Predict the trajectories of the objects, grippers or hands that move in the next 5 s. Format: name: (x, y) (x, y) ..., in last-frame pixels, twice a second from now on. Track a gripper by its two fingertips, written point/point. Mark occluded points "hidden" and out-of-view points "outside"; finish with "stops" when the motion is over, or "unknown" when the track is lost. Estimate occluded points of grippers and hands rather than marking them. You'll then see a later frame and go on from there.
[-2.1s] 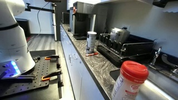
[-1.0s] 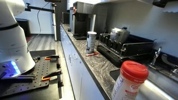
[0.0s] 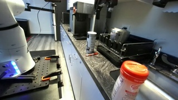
gripper: (109, 18)/(98, 19) (106, 20)/(96, 21) (98, 29)/(89, 28) (97, 35)/(88, 34) (96, 41)/(88, 40) (92, 46)/(88, 45) (89, 49)/(84, 48) (86, 53)/(80, 51) (88, 54)/(82, 52) (91, 49)/(84, 47) (91, 50)/(84, 48)

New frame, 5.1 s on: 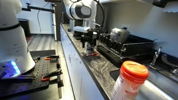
red-capped marker: (92, 54) (92, 54) (92, 54) (92, 54) (91, 54) (91, 54) (89, 53) (87, 50) (86, 45) (87, 41) (87, 39)
gripper: (91, 50)/(84, 48) (91, 52)/(84, 49) (94, 54)/(88, 51) (94, 55)/(90, 53) (93, 54)/(92, 53) (93, 54)/(92, 54) (90, 54)/(89, 53) (89, 50)/(88, 49) (89, 45)/(88, 45) (89, 40)/(88, 40) (89, 40)/(88, 40)

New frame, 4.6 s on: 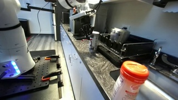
red-capped marker: (87, 40) (87, 39) (87, 35) (87, 28) (91, 20) (95, 12) (97, 6) (97, 5) hidden hidden hidden
gripper: (89, 40)/(88, 40) (89, 40)/(88, 40) (89, 35)/(88, 35) (89, 28)/(88, 28) (93, 19)/(92, 20) (96, 10)/(95, 11) (98, 5)/(97, 6) (98, 4)/(97, 5) outside outside outside

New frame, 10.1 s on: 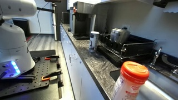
gripper: outside outside outside outside outside outside outside outside (97, 3)/(92, 4) (94, 5)/(87, 7) (88, 3)/(80, 5)

